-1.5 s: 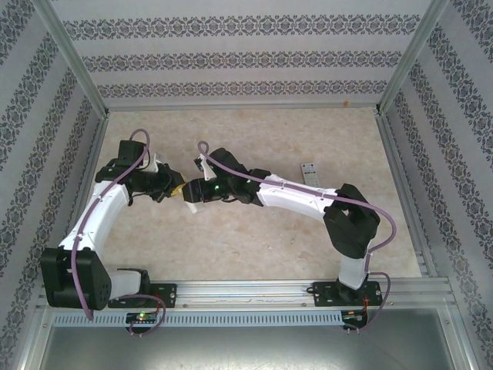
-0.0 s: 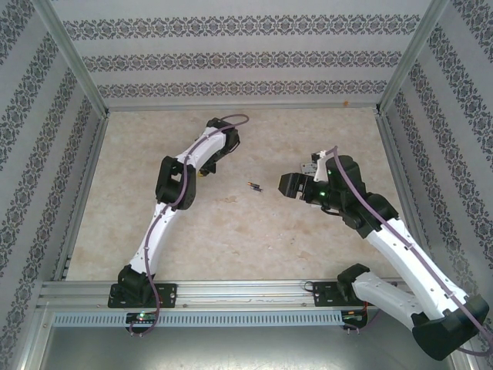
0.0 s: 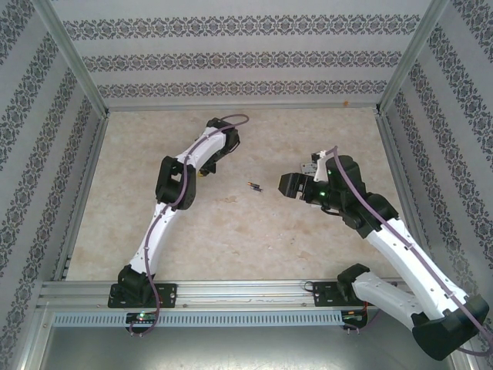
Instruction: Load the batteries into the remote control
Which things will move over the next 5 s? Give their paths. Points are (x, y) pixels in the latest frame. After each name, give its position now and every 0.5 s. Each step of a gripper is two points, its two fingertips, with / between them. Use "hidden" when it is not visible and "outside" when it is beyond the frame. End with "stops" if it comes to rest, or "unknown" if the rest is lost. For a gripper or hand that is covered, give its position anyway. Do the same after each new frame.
long white remote control: (313, 185) (313, 185) (313, 185) (311, 180) (278, 176) (233, 174) (221, 178) hidden (210, 143) (213, 108) (213, 106)
robot's left gripper: (185, 171)/(191, 173) (195, 165)/(212, 167) (213, 147)/(236, 142) (218, 158)/(237, 147) (225, 144)/(241, 129) (231, 153)/(238, 148) (213, 165)/(217, 162) (196, 166)/(199, 162) (180, 147)/(192, 121) (194, 92)/(194, 76) (204, 84)/(204, 80)
robot's right gripper: (280, 182)/(299, 186) (301, 176)/(324, 183) (304, 183)/(328, 184) (309, 193)/(319, 192) (253, 166)/(260, 167) (227, 176)/(234, 178) (221, 172)/(242, 162) (215, 184)/(220, 175) (212, 169)/(218, 165) (212, 121)/(215, 123) (208, 116)/(211, 118)

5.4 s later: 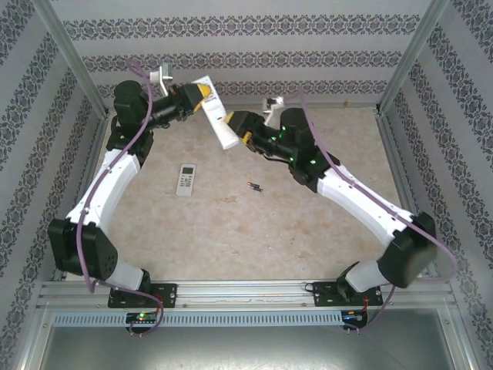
long white remote control: (216, 113) (216, 118) (215, 123) (216, 123) (221, 133) (224, 135) (226, 136) (228, 135) (230, 139) (233, 143) (236, 148)
white battery cover: (224, 131) (223, 136) (221, 140) (221, 141) (224, 148) (227, 151) (229, 152) (231, 152) (232, 155) (234, 160) (235, 164)
robot's left gripper: (207, 92)/(208, 90) (206, 105)/(209, 105) (208, 104)/(211, 105) (210, 104)/(212, 104) (221, 117)/(225, 118) (220, 117)/(224, 119) (224, 117)/(228, 119) (225, 117)/(229, 118) (228, 118)/(232, 119) (232, 116)/(236, 118) (238, 132)/(241, 134)
robot's right gripper: (227, 119)/(234, 128) (223, 142)/(232, 159) (224, 132)/(231, 150) (221, 130)/(230, 150) (232, 154)/(240, 171) (253, 162)/(264, 182) (233, 140)/(241, 163) (232, 144)/(238, 164) (235, 145)/(240, 167) (240, 144)/(246, 167) (244, 162)/(251, 183)

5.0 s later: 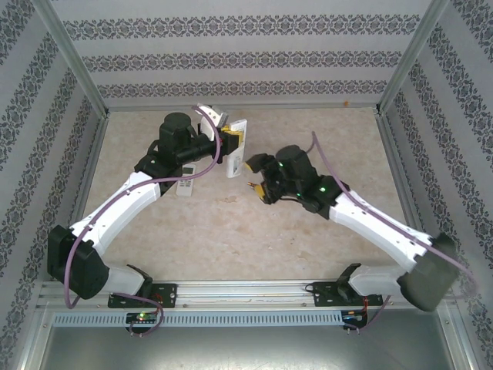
long white remote control: (236, 148) (240, 150) (243, 151) (244, 171) (242, 223) (243, 227) stops
white battery cover: (235, 164) (254, 184) (274, 204) (288, 219) hidden hidden (288, 219) stops
robot's left gripper: (238, 131)/(241, 134) (236, 128)/(240, 130) (237, 120)/(240, 121) (190, 113)/(212, 113) (186, 137)/(208, 136) (190, 143)/(211, 141) (187, 147)/(208, 146) (186, 160)/(207, 158) (183, 168)/(204, 164) (186, 169)/(208, 166) (187, 170)/(209, 168)
robot's right gripper: (248, 166)/(256, 186) (249, 164)/(270, 169) (230, 152)/(242, 143) (233, 182)/(246, 181) (235, 233)/(248, 233) (233, 235)/(252, 235) (250, 189)/(267, 190) (246, 179)/(257, 173) (249, 185)/(260, 179) (252, 182)/(257, 180) (252, 171)/(254, 170)

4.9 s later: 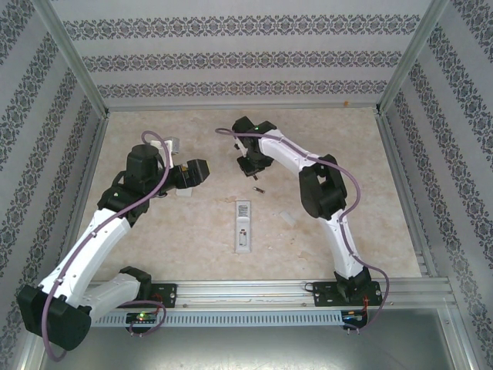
black and copper battery: (254, 175) hidden hidden hidden hidden hidden (241, 237) stops
robot's left gripper: (187, 169)/(208, 166) (189, 179)/(211, 176) (184, 184)/(206, 183) (180, 189)/(202, 189) (181, 191)/(203, 191) (185, 194)/(206, 193) (216, 209)/(225, 207) (228, 214)/(236, 212) (228, 215)/(236, 213) (227, 216)/(235, 214) (210, 192)/(226, 191)
robot's right gripper: (252, 172)/(254, 172) (247, 210)/(249, 210) (238, 231)/(240, 231) (242, 230)/(246, 230) (240, 233)/(246, 233) (240, 233)/(246, 234) (243, 226)/(248, 227) (241, 230)/(245, 231) (239, 234)/(242, 234) (238, 236)/(242, 238) (271, 198)/(287, 201)

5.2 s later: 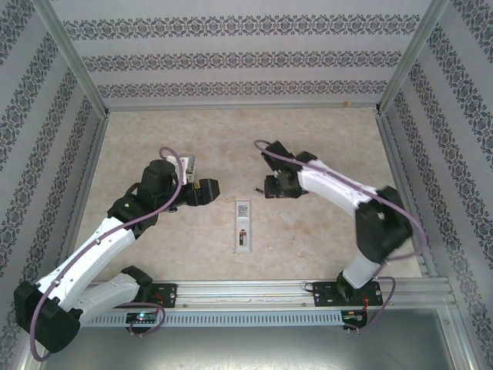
black and copper battery: (259, 190) (259, 190) (263, 193) (274, 207) (268, 214) (269, 217) (269, 217) (269, 217) (267, 218) (260, 224) (252, 229)
robot's left gripper: (199, 186)/(219, 186) (194, 186)/(216, 187) (195, 186)/(218, 186) (196, 186)/(219, 185) (196, 185)/(219, 186) (195, 181)/(219, 182) (192, 180)/(215, 181) (190, 179)/(214, 180) (190, 180)/(214, 180) (192, 184)/(216, 183) (203, 176)/(227, 175)
robot's right gripper: (271, 194)/(286, 193) (256, 188)/(265, 183) (259, 191)/(261, 190) (273, 210)/(274, 210) (265, 211)/(269, 218) (260, 188)/(269, 183) (275, 218)/(273, 208) (271, 217)/(268, 209) (269, 217)/(268, 213) (263, 201)/(264, 200) (252, 224)/(253, 224)

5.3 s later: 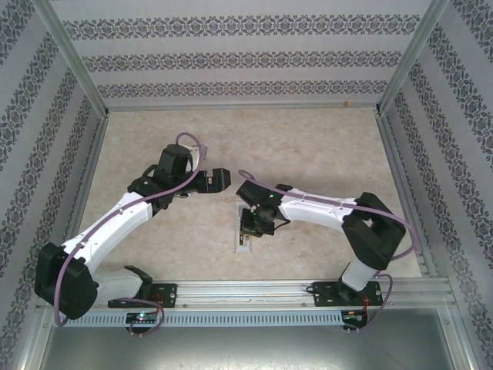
robot's right gripper: (247, 233)/(248, 234) (237, 239)/(238, 239) (243, 237)/(243, 237) (242, 240)/(246, 240) (241, 241)/(246, 242) (243, 243)/(246, 243) (244, 242)/(245, 242) (245, 240)/(248, 240) (276, 202)/(292, 201) (279, 214)/(293, 210) (283, 215)/(286, 213)

